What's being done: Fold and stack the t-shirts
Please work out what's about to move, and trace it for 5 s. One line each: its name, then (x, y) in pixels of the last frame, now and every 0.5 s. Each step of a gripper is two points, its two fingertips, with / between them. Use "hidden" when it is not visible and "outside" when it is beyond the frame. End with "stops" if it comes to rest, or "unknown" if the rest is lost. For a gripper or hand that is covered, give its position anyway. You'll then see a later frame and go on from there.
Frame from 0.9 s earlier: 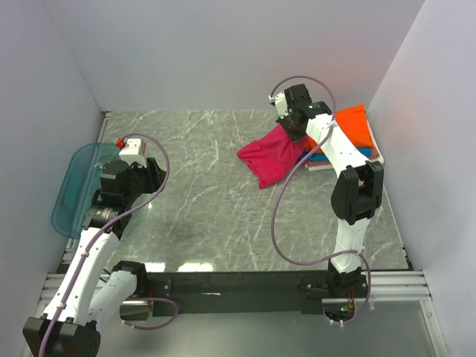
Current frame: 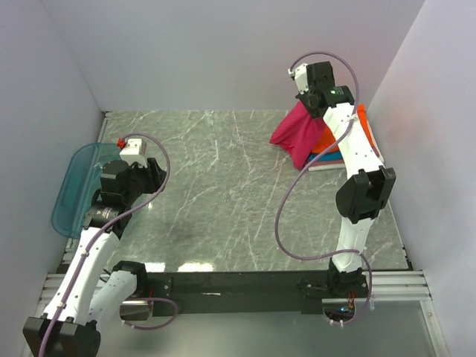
crimson t-shirt: (299, 132) (312, 127) (323, 124) (330, 128) (337, 134) stops
robot's right gripper: (319, 111)/(319, 111) (338, 102)/(338, 102) (352, 103)/(352, 103) (364, 108)/(364, 108) (367, 143)/(371, 142) (360, 140)/(377, 136) (347, 112)/(363, 113) (338, 123)/(352, 125) (339, 129)/(339, 129) (342, 122)/(342, 122) (351, 111)/(352, 111)

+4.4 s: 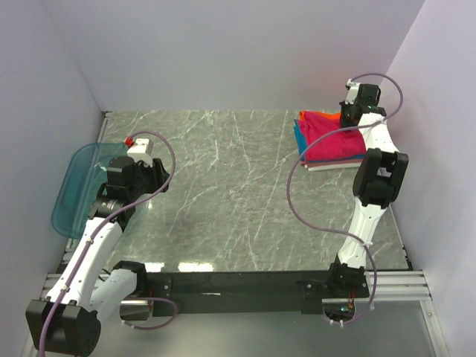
robot's right gripper: (341, 125)/(341, 125) (351, 112)/(351, 112) (343, 109)/(357, 107) (305, 116)/(318, 112) (305, 122)/(317, 118) (310, 124)/(310, 124) (306, 121)/(306, 121) (292, 128)/(296, 126) (301, 120)/(306, 118) (307, 136)/(313, 134) (309, 138)/(309, 138)

